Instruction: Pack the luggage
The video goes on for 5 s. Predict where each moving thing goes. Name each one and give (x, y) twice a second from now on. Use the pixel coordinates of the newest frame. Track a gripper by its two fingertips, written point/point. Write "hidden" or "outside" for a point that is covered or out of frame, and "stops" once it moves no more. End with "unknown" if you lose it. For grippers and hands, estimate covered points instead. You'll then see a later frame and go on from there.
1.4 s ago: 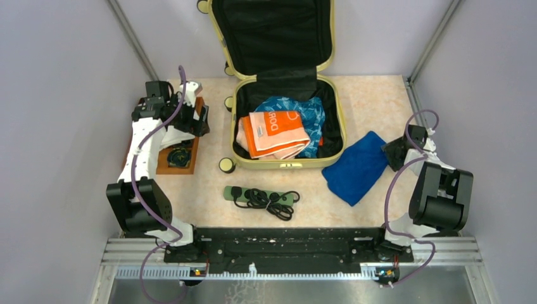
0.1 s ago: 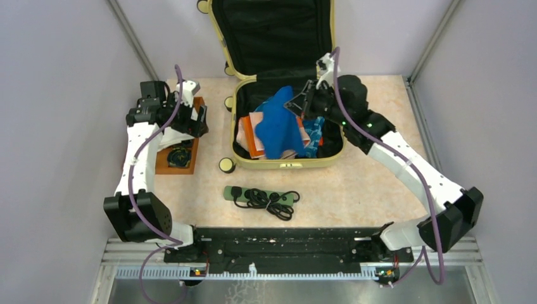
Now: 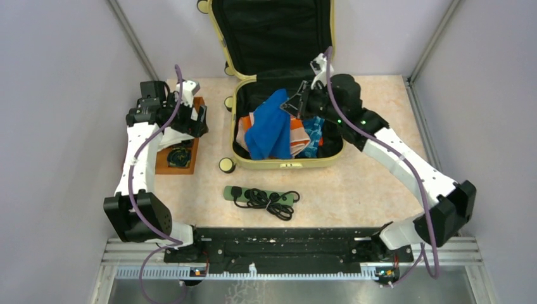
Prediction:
green power strip with black cord: (263, 200) (263, 200) (263, 200) (263, 200) (263, 200) (263, 200) (262, 200) (258, 184) (267, 115) (283, 98) (282, 89)
robot's right gripper: (282, 105)/(282, 105) (255, 103)/(256, 103) (279, 95)/(279, 95) (277, 105)/(297, 107) (263, 167)/(279, 147) (259, 208)/(266, 186) (258, 207)/(261, 193) (259, 202)/(261, 189) (267, 120)/(273, 104) (282, 103)/(285, 90) (281, 91)/(283, 79)

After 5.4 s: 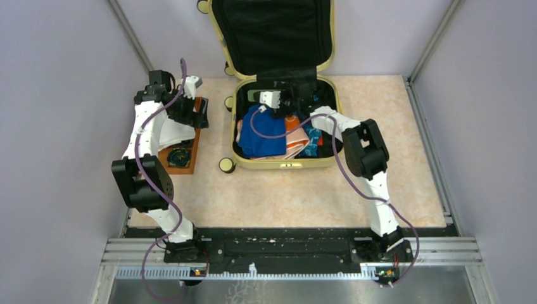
yellow hard-shell suitcase: (279, 86) (279, 86) (279, 86) (279, 86) (280, 86) (281, 93) (281, 112) (280, 115) (279, 118) (279, 121) (279, 124)
robot's left gripper: (189, 120)/(207, 126) (189, 120)/(207, 126) (191, 119)/(209, 125) (190, 120)/(208, 125) (191, 122)/(209, 127) (185, 101)/(206, 105) (183, 111)/(205, 114) (189, 138)/(209, 143) (172, 105)/(196, 112) (195, 107)/(215, 112) (213, 89)/(231, 100)
robot's right gripper: (278, 107)/(281, 87) (287, 86)/(300, 65) (320, 53)/(342, 47) (325, 6)/(340, 3) (329, 14)/(329, 14) (336, 40)/(337, 39) (336, 102)/(346, 99) (350, 124)/(363, 130) (347, 124)/(358, 131) (340, 138)/(349, 144) (336, 150)/(342, 154)

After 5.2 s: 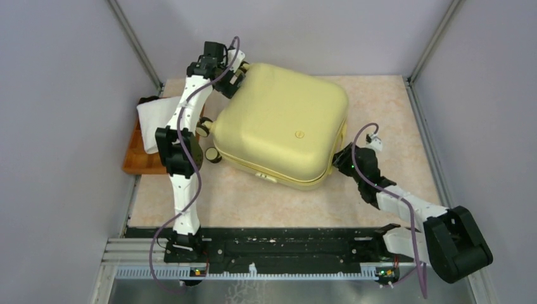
yellow hard-shell suitcase: (279, 125) (281, 129) (283, 134) (288, 131) (297, 125) (292, 119) (287, 119) (284, 120) stops
robot's left gripper: (215, 82)/(232, 95) (238, 66)/(256, 81) (173, 111)/(196, 121) (193, 153)/(212, 164) (209, 129)/(227, 138) (217, 98)/(236, 105) (192, 115)/(212, 120) (199, 132)/(217, 138) (201, 137)/(218, 142) (201, 136)/(218, 138) (202, 132)/(217, 133)
robot's right gripper: (330, 156)/(337, 160) (345, 157)/(362, 168) (381, 126)/(392, 141) (364, 103)/(371, 115) (349, 114)/(354, 123) (339, 140)/(345, 148) (334, 157)/(345, 164) (330, 175)/(341, 176) (320, 170)/(332, 167) (312, 170)/(320, 164) (313, 164)/(314, 164)

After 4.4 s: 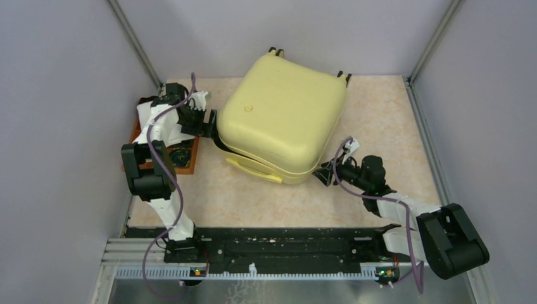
robot's left gripper: (201, 136)/(218, 139) (202, 132)/(217, 134) (203, 132)/(218, 133) (202, 131)/(217, 132) (202, 131)/(217, 132) (202, 130)/(217, 131) (203, 130)/(217, 131) (213, 133)/(220, 132) (218, 133)/(221, 132) stops
robot's right gripper: (312, 170)/(320, 164) (313, 165)/(314, 164) (315, 165)/(319, 163) (313, 165)/(320, 160) (317, 169)/(323, 165) (312, 166)/(319, 161) (312, 166)/(312, 166) (314, 171)/(314, 171) (307, 181)/(307, 181) (295, 191)/(298, 189) (327, 174)/(332, 176)

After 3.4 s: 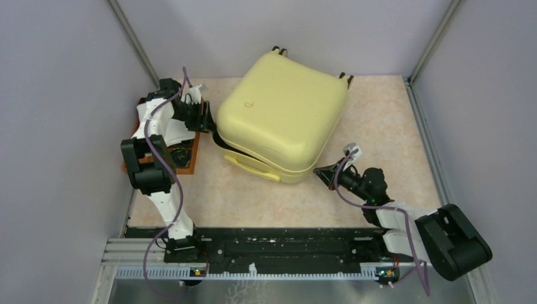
robot's left gripper: (210, 132)/(218, 131) (218, 134)/(221, 133) (217, 131)/(219, 130) (217, 134)/(219, 133) (220, 140)/(222, 140) (223, 149)/(225, 150) (228, 151)/(234, 152) (230, 142)/(239, 144) (221, 133)/(230, 134) (210, 134)/(218, 132) (213, 134)/(222, 133)
robot's right gripper: (314, 169)/(314, 169) (309, 180)/(310, 179) (297, 189)/(298, 188) (319, 175)/(325, 176) (330, 150)/(335, 153) (330, 123)/(339, 127) (337, 162)/(345, 165) (338, 163)/(348, 165) (327, 166)/(337, 165) (330, 160)/(340, 159) (317, 160)/(324, 156)

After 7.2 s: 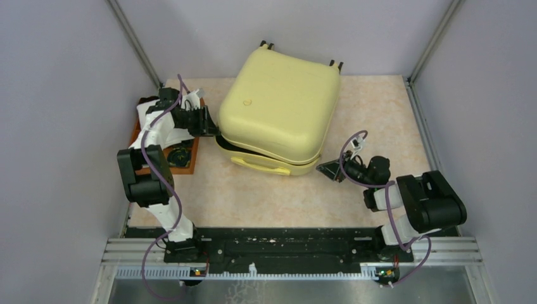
robot's left gripper: (216, 134)/(221, 133) (216, 134)/(221, 133) (215, 133)/(221, 132) (215, 132)/(220, 131) (215, 124)/(220, 123) (220, 119)/(224, 119) (216, 127)/(224, 126) stops
robot's right gripper: (316, 166)/(318, 165) (316, 159)/(321, 156) (316, 159)/(317, 159) (316, 162)/(317, 162) (313, 169)/(313, 168) (316, 174)/(327, 170) (322, 170)/(334, 166) (318, 164)/(327, 160) (318, 163)/(326, 157) (324, 157)/(324, 157) (327, 155)/(327, 155)

